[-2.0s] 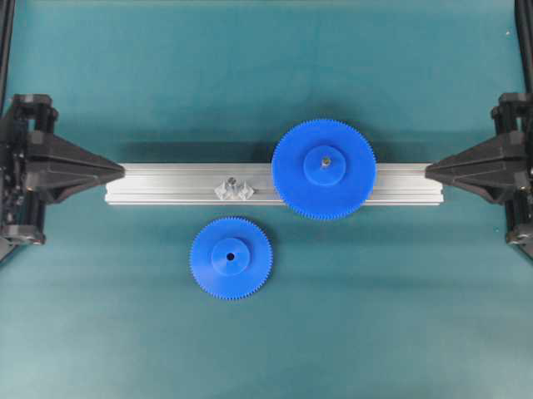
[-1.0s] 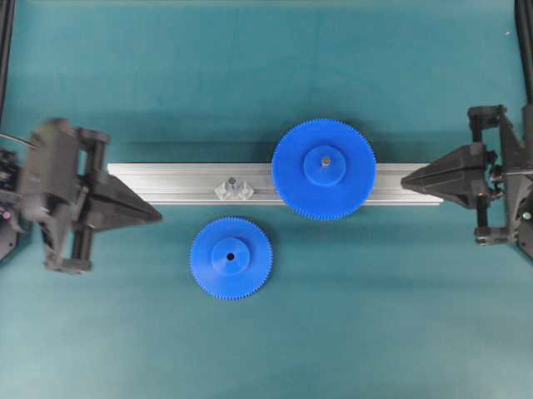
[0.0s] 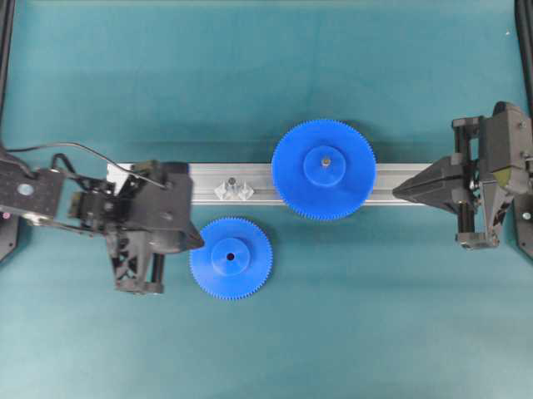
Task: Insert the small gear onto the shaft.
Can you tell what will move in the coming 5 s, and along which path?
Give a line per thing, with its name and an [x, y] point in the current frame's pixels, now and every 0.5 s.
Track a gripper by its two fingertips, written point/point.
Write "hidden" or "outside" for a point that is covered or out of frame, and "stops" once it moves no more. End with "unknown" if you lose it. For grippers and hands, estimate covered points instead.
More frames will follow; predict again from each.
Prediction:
robot's left gripper: [200, 243]/[199, 246] [217, 249]/[217, 252] [230, 253]/[230, 256] [234, 255]/[234, 257] [236, 255]/[235, 257] [238, 254]/[237, 258] [238, 230]/[234, 285] stops

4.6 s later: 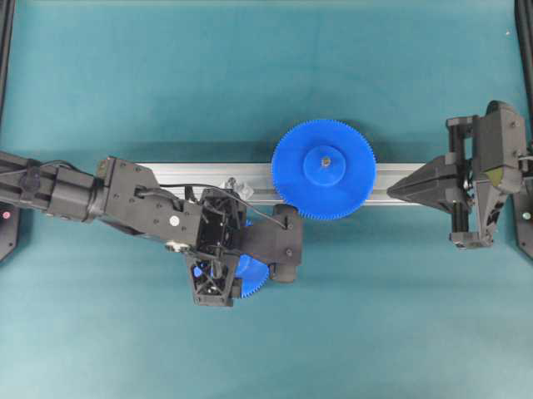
small blue gear: [231, 258] [231, 258] [231, 258] [231, 258] [231, 258] [233, 258] [234, 253] [238, 247] [229, 215] [232, 194] [231, 181]
robot's left gripper: [238, 234]/[234, 287] [236, 234]/[233, 286] [236, 234]/[232, 286] [231, 239]/[228, 279] [234, 239]/[231, 279] [240, 239]/[237, 280] [242, 231]/[235, 275] [250, 223]/[243, 269] [240, 189]/[234, 237] [237, 163]/[230, 211] [241, 146]/[235, 194]

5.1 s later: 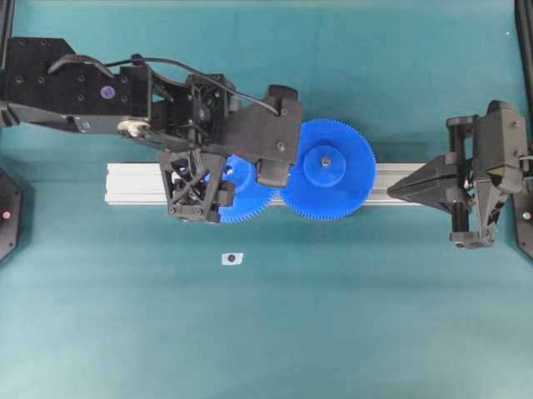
small blue gear: [231, 177] [233, 177] [232, 179] [230, 181] [230, 182] [231, 182] [232, 182] [232, 182] [234, 183] [234, 185] [235, 188]
robot's left gripper: [240, 148]/[234, 195] [243, 149]/[238, 196] [240, 158]/[236, 202] [235, 162]/[230, 205] [241, 158]/[237, 200] [234, 153]/[231, 195] [233, 152]/[227, 193] [232, 152]/[227, 193] [230, 146]/[224, 197] stops

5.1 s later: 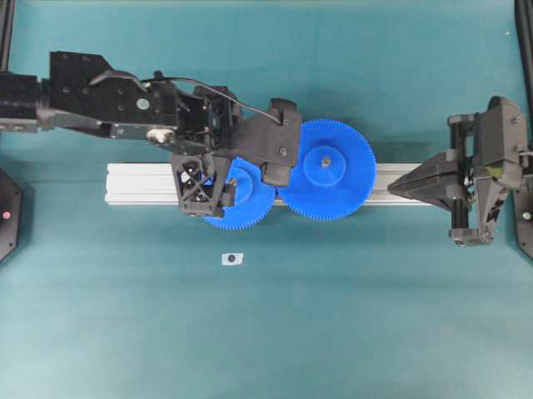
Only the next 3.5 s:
robot's left gripper: [236, 147]/[230, 199] [235, 139]/[230, 194] [233, 127]/[229, 186] [232, 122]/[232, 183] [225, 130]/[224, 191] [226, 132]/[225, 193] [225, 136]/[225, 195] [223, 137]/[222, 196]

